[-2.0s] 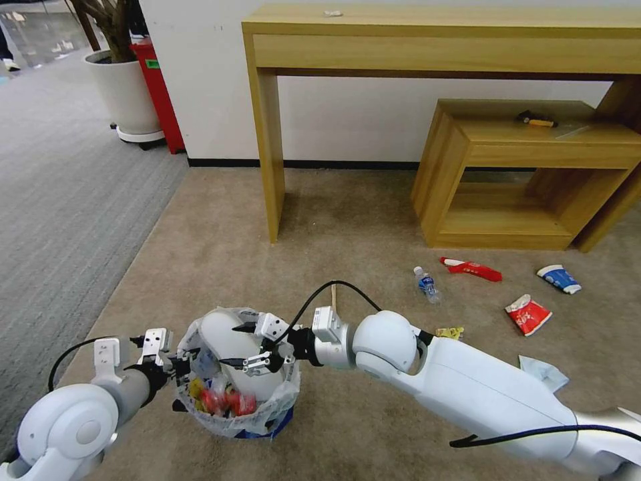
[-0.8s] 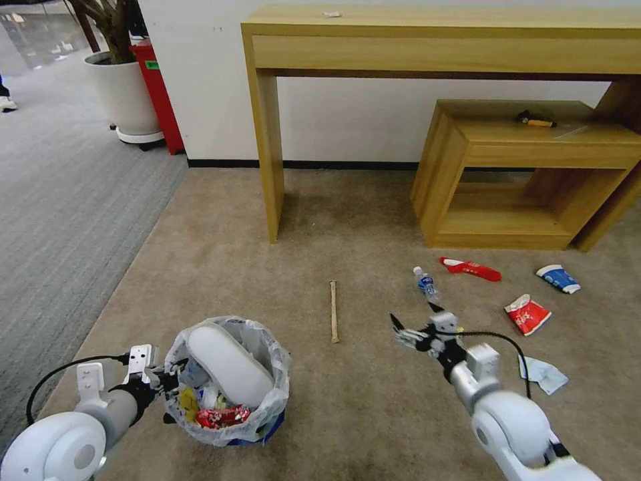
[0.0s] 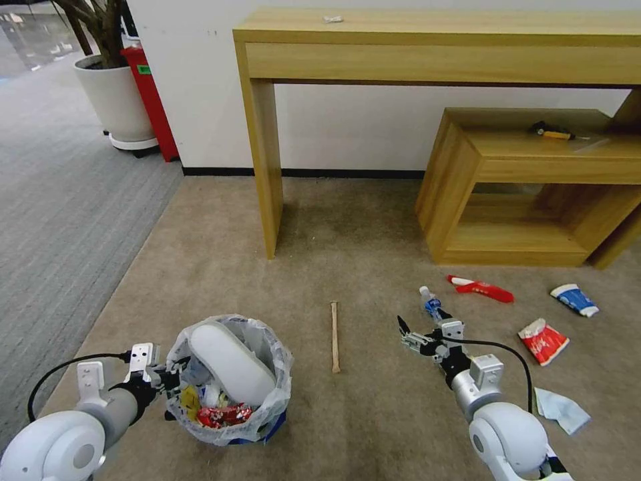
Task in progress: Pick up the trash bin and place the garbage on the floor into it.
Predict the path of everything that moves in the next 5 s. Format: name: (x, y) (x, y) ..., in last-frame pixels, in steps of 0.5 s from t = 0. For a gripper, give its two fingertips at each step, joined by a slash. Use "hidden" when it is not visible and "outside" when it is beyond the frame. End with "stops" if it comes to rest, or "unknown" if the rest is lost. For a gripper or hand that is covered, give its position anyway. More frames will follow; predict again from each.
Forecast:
trash bin with plastic liner: (229, 381) (227, 383) (224, 384) (222, 379) (222, 378) (223, 378) (223, 379) (231, 378) (240, 379) stops
wooden stick: (335, 338) (335, 342) (335, 342) (335, 342) (335, 342) (334, 327) (333, 310) (284, 252) (217, 260) (198, 316) (214, 370)
robot's left gripper: (189, 361)/(189, 361) (188, 363)/(188, 363) (185, 365)/(185, 365) (182, 360)/(182, 360) (183, 359)/(183, 359) (183, 358)/(183, 358) (183, 359)/(183, 359) (187, 357)/(187, 357) (209, 355)/(209, 355) (207, 353)/(207, 353) (204, 351)/(204, 351)
robot's right gripper: (438, 311)/(399, 318) (410, 325)/(375, 331) (361, 337)/(330, 342) (352, 348)/(328, 351) (348, 349)/(327, 352) (342, 351)/(331, 353) (340, 346)/(340, 346) (317, 270)/(317, 270) (227, 290)/(227, 290) (223, 339)/(223, 339) (246, 340)/(232, 357)

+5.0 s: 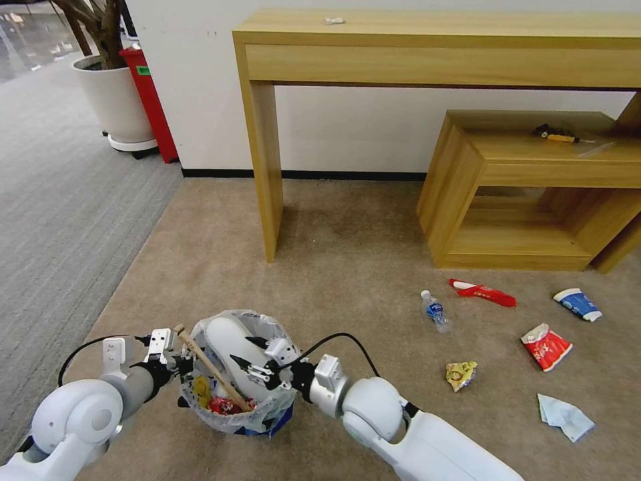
trash bin with plastic liner: (239, 374) (234, 377) (239, 380) (243, 383) (242, 383) (221, 374) (209, 373) (219, 372) (222, 372) (225, 373) (239, 371)
wooden stick: (214, 370) (211, 373) (215, 376) (219, 379) (219, 379) (202, 370) (190, 368) (199, 368) (202, 368) (205, 368) (219, 365)
yellow snack wrapper: (461, 375) (461, 375) (428, 376) (395, 377) (361, 378) (331, 378) (335, 379) (335, 376) (334, 364) (333, 351) (312, 341)
light blue face mask: (565, 417) (565, 417) (529, 418) (493, 418) (456, 419) (423, 420) hidden hidden hidden (429, 421) (429, 421)
plastic water bottle: (436, 312) (436, 312) (407, 312) (378, 313) (349, 314) (323, 314) stops
crushed red paper cup: (546, 347) (546, 347) (516, 347) (486, 347) (455, 348) (426, 348) stops
robot's left gripper: (204, 351)/(204, 351) (197, 356)/(197, 356) (201, 358)/(201, 358) (205, 361)/(205, 361) (207, 360)/(207, 360) (175, 352)/(175, 352) (171, 354)/(171, 354) (181, 352)/(181, 352) (184, 351)/(184, 351) (187, 352)/(187, 352) (191, 352)/(192, 351)
robot's right gripper: (246, 340)/(232, 357) (304, 297)/(270, 321) (402, 307)/(365, 322) (412, 307)/(374, 321) (416, 312)/(378, 325) (380, 351)/(350, 368) (356, 356)/(328, 373) (351, 366)/(326, 384) (343, 370)/(331, 378) (338, 358)/(338, 358) (340, 302)/(340, 302)

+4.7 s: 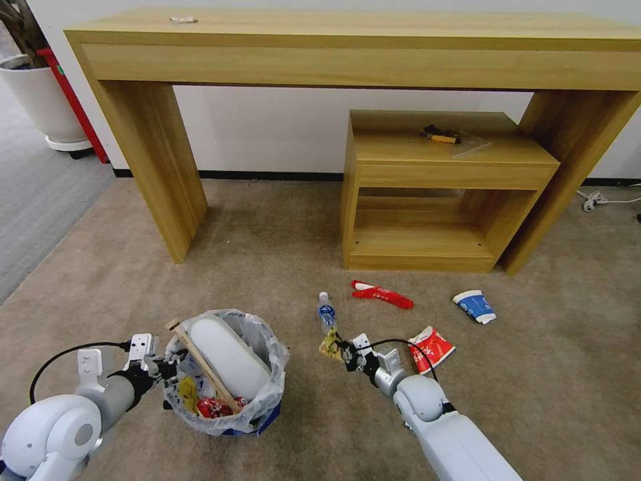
trash bin with plastic liner: (226, 373) (247, 370) (267, 367) (262, 370) (251, 374) (251, 377) (253, 380) (252, 379) (252, 377) (255, 375) (260, 371)
wooden stick: (206, 368) (228, 363) (249, 358) (244, 361) (232, 367) (232, 371) (233, 373) (232, 373) (232, 371) (236, 368) (241, 364)
yellow snack wrapper: (333, 346) (299, 338) (265, 331) (258, 351) (258, 378) (262, 390) (263, 393) (262, 393) (262, 391) (264, 388) (269, 385)
light blue face mask: (429, 421) (429, 421) (429, 421) (429, 421) (429, 421) (429, 421) (429, 421) (427, 419) (428, 397) (382, 354) (306, 307)
robot's left gripper: (188, 352)/(188, 352) (197, 350)/(197, 350) (233, 349)/(233, 349) (231, 342)/(231, 342) (219, 350)/(219, 350) (217, 354)/(217, 354) (216, 355)/(217, 355) (216, 355)/(216, 355) (215, 354)/(215, 354) (220, 351)/(220, 351) (225, 346)/(225, 346)
robot's right gripper: (337, 343)/(337, 343) (335, 276)/(335, 276) (270, 301)/(270, 301) (268, 329)/(263, 339) (323, 299)/(300, 322) (435, 340)/(402, 360) (463, 407)/(430, 417) (436, 414)/(416, 419) (425, 408)/(422, 408) (416, 321)/(416, 321) (312, 299)/(311, 299)

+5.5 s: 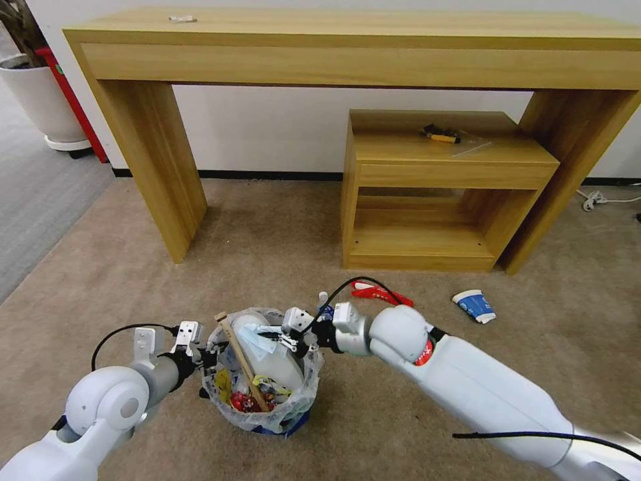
trash bin with plastic liner: (261, 372) (265, 375) (262, 376) (249, 374) (232, 371) (223, 368) (218, 367) (214, 366) (212, 364) stops
wooden stick: (243, 364) (247, 367) (245, 368) (231, 367) (213, 365) (204, 362) (199, 362) (194, 361) (192, 360) (192, 359) (196, 357)
yellow snack wrapper: (271, 386) (275, 389) (272, 390) (259, 388) (241, 385) (232, 382) (227, 382) (223, 381) stops
light blue face mask: (259, 340) (262, 346) (262, 358) (251, 358) (234, 356) (228, 355) (226, 356) (225, 358) (225, 358) (225, 356) (230, 355)
plastic water bottle: (327, 315) (327, 315) (327, 315) (327, 315) (327, 315) (328, 324) (328, 340) (328, 356) (329, 363) stops
crushed red paper cup: (430, 350) (430, 350) (430, 350) (430, 350) (430, 350) hidden hidden hidden hidden (447, 408) (447, 408)
robot's left gripper: (227, 345)/(228, 345) (232, 347)/(232, 347) (228, 349)/(229, 349) (215, 351)/(215, 351) (194, 348)/(195, 348) (192, 347)/(192, 347) (194, 348)/(194, 348) (183, 347)/(183, 347) (170, 346)/(170, 346) (175, 343)/(175, 343) (179, 341)/(180, 341)
robot's right gripper: (261, 334)/(261, 335) (271, 316)/(260, 341) (284, 294)/(262, 333) (376, 278)/(344, 297) (468, 312)/(428, 319) (483, 312)/(441, 318) (476, 313)/(435, 319) (414, 328)/(379, 339) (356, 345)/(325, 353) (343, 360)/(313, 364) (335, 364)/(318, 365)

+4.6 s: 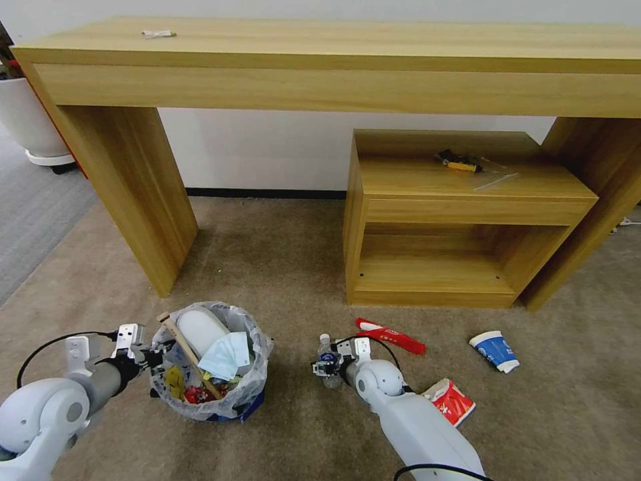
trash bin with plastic liner: (211, 362) (217, 361) (234, 363) (272, 357) (293, 354) (290, 353) (278, 349) (266, 347) (268, 349) stops
wooden stick: (192, 359) (198, 357) (216, 358) (254, 349) (274, 344) (272, 342) (260, 339) (244, 340) (245, 342) stops
yellow snack wrapper: (221, 378) (227, 377) (243, 380) (279, 373) (299, 369) (297, 368) (285, 366) (271, 367) (273, 369) stops
light blue face mask: (225, 356) (232, 355) (248, 359) (286, 354) (306, 352) (304, 351) (294, 349) (283, 348) (285, 350) stops
plastic water bottle: (329, 363) (329, 358) (337, 311) (316, 275) (293, 298) (288, 332) (280, 346) (267, 347) (268, 349) stops
robot's left gripper: (175, 343)/(175, 343) (181, 341)/(181, 341) (197, 340)/(197, 340) (242, 322)/(242, 322) (264, 324)/(264, 324) (261, 322)/(261, 322) (251, 320)/(252, 320) (234, 322)/(234, 322) (234, 323)/(234, 323) (239, 326)/(239, 326) (241, 326)/(241, 326)
robot's right gripper: (342, 361)/(313, 364) (334, 363)/(321, 364) (335, 318)/(332, 319) (313, 264)/(310, 266) (288, 307)/(286, 310) (288, 320)/(279, 334) (303, 300)/(279, 331) (371, 276)/(338, 294) (474, 352)/(436, 356) (482, 370)/(450, 376) (467, 380)/(439, 394)

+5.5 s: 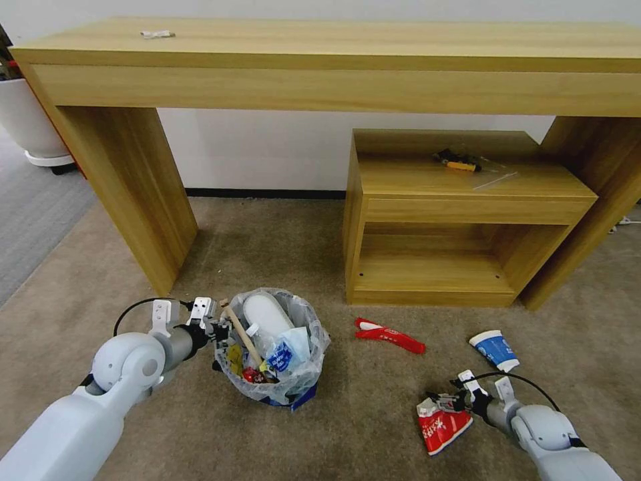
trash bin with plastic liner: (271, 349) (269, 346) (269, 345) (271, 346) (271, 346) (270, 344) (269, 342) (271, 342) (270, 342) (277, 341) (289, 340)
wooden stick: (247, 343) (245, 340) (245, 340) (246, 341) (247, 341) (246, 338) (245, 336) (246, 336) (245, 337) (252, 335) (264, 333)
yellow snack wrapper: (275, 370) (273, 367) (273, 366) (275, 368) (275, 368) (274, 365) (273, 364) (275, 364) (274, 364) (281, 363) (291, 361)
light blue face mask: (287, 349) (285, 346) (285, 345) (287, 347) (287, 347) (286, 344) (285, 343) (287, 343) (286, 342) (293, 341) (304, 341)
plastic water bottle: (272, 350) (270, 347) (270, 346) (271, 348) (272, 348) (271, 345) (270, 344) (271, 344) (270, 344) (277, 343) (287, 343)
crushed red paper cup: (443, 423) (444, 419) (445, 418) (443, 419) (441, 417) (440, 417) (433, 418) (428, 413) (420, 359) (390, 298) (351, 268)
robot's left gripper: (239, 322)/(239, 322) (236, 320)/(236, 320) (237, 319)/(237, 319) (238, 321)/(238, 321) (238, 319)/(238, 319) (238, 319)/(238, 319) (237, 317)/(237, 317) (238, 316)/(238, 316) (238, 315)/(238, 315) (238, 315)/(239, 315) (269, 305)/(269, 305)
robot's right gripper: (451, 384)/(429, 395) (442, 383)/(434, 386) (442, 359)/(442, 359) (458, 392)/(452, 398) (464, 385)/(445, 402) (465, 381)/(441, 401) (450, 396)/(434, 413) (440, 402)/(435, 406) (437, 369)/(437, 369) (414, 272)/(414, 272) (336, 261)/(336, 261)

